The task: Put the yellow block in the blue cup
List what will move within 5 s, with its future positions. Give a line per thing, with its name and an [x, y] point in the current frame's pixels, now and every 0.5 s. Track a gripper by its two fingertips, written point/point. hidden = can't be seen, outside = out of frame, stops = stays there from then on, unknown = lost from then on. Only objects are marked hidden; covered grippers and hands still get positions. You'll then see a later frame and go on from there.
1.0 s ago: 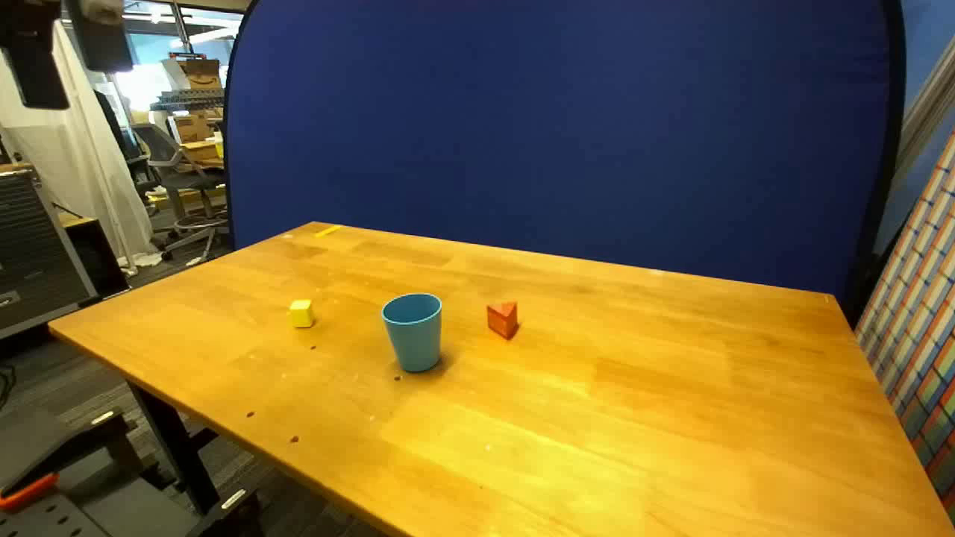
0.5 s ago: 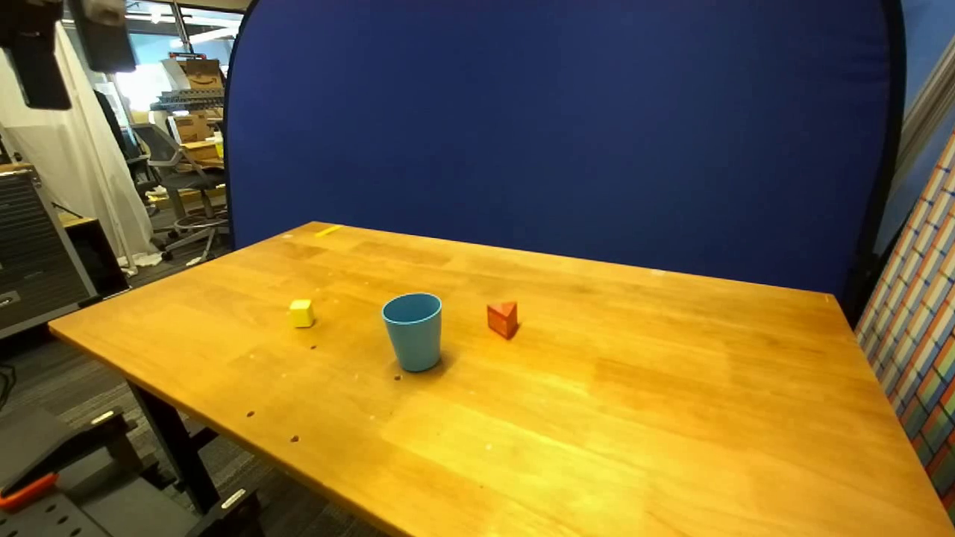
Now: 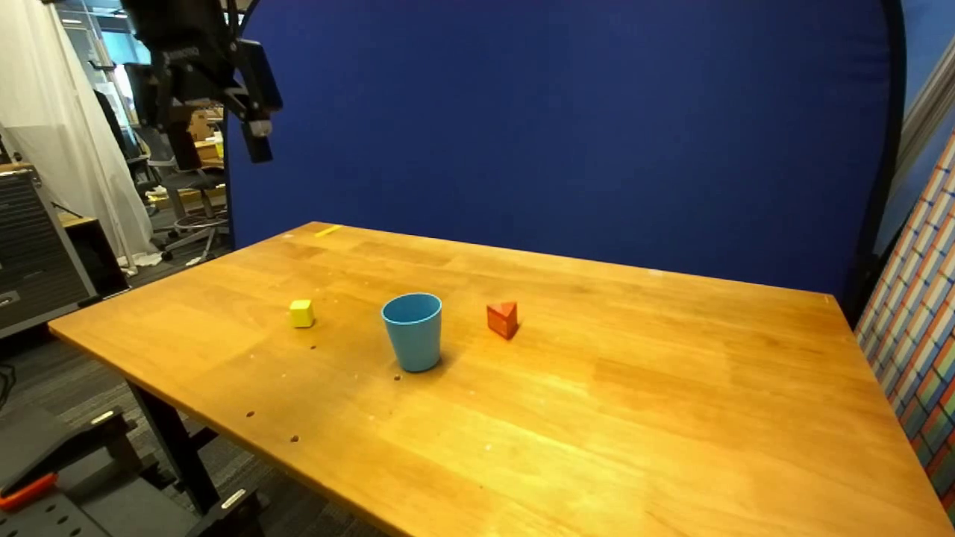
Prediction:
yellow block: [301, 313] [301, 313] [301, 313] [301, 313] [304, 313] [310, 313] [336, 270] [368, 246] [398, 257] [418, 267] [407, 274]
gripper: [263, 161]/[196, 169] [289, 225]/[225, 224] [306, 270]/[247, 269] [322, 300]/[266, 302] [328, 315]/[280, 319] [321, 318]/[302, 320] [345, 277]/[327, 277] [377, 250]/[361, 254] [405, 262]/[389, 266] [436, 273]/[419, 276] [413, 284]/[392, 285]

